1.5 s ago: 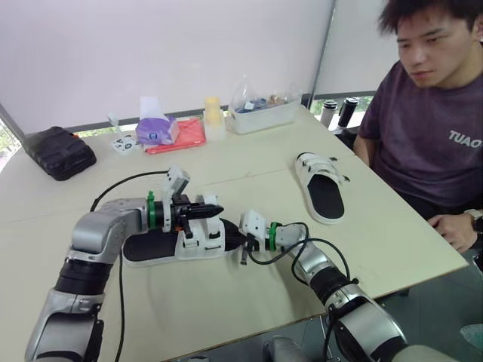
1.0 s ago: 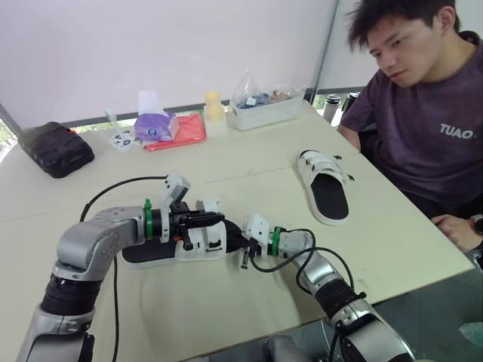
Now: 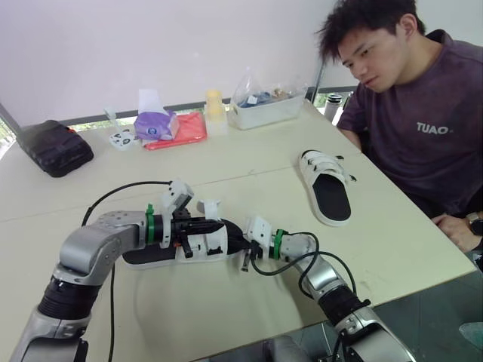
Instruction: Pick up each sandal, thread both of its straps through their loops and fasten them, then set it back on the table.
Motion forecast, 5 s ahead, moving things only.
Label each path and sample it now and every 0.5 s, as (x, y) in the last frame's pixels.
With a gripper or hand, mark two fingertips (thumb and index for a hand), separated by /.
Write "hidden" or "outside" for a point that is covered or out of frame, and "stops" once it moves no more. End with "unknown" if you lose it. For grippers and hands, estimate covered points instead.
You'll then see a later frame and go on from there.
left robot gripper: (223, 222)/(224, 225) (221, 227)/(223, 229) (220, 232)/(221, 234) (222, 237)/(224, 240) (228, 237)/(229, 240) (228, 243)/(229, 246) (219, 251)/(222, 259) (193, 255)/(204, 280) (197, 262)/(210, 284) (202, 280)/(209, 294) (206, 298)/(209, 304)
human hand on the right: (432, 220)/(438, 229) (431, 220)/(437, 229) (431, 220)/(437, 229) (430, 220)/(436, 229) (429, 221)/(436, 230) (427, 221)/(434, 230) (425, 221)/(433, 229) stops

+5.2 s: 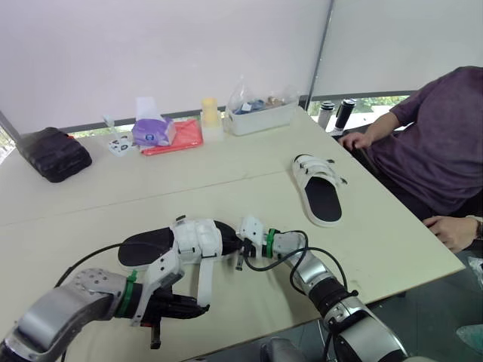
white sandal with black insole: (180, 244) (180, 244) (180, 244) (180, 244) (180, 244) (180, 244) (180, 244) (181, 244) (186, 241) (197, 237) (205, 233)
left robot gripper: (208, 305)/(208, 308) (214, 244)/(217, 248) (208, 191)/(217, 195) (200, 179)/(214, 188) (211, 202)/(221, 210) (216, 202)/(217, 206) (209, 198)/(211, 202) (201, 194)/(208, 200) (181, 175)/(201, 186) (199, 211)/(208, 217) (221, 228)/(224, 230)
right robot gripper: (222, 240)/(222, 244) (222, 240)/(222, 244) (222, 240)/(222, 244) (222, 240)/(222, 244) (222, 240)/(222, 244) (222, 240)/(222, 244) (221, 240)/(221, 244) (222, 240)/(222, 244) (235, 239)/(234, 243) (276, 236)/(275, 240) (303, 239)/(302, 242)
human hand on the left: (355, 146)/(349, 150) (366, 161)/(361, 165) (375, 173)/(371, 176) (381, 179)/(377, 182) (381, 180)/(377, 183) (379, 177)/(375, 180) outside (380, 175)/(374, 177) (392, 173)/(380, 171) outside outside
human hand on the right: (422, 222)/(429, 230) (410, 206)/(409, 208) (415, 210)/(414, 211) (435, 231)/(442, 240) (441, 232)/(447, 244) (444, 236)/(449, 248) (440, 237)/(448, 247) (438, 229)/(444, 239) (449, 219)/(446, 232) outside outside

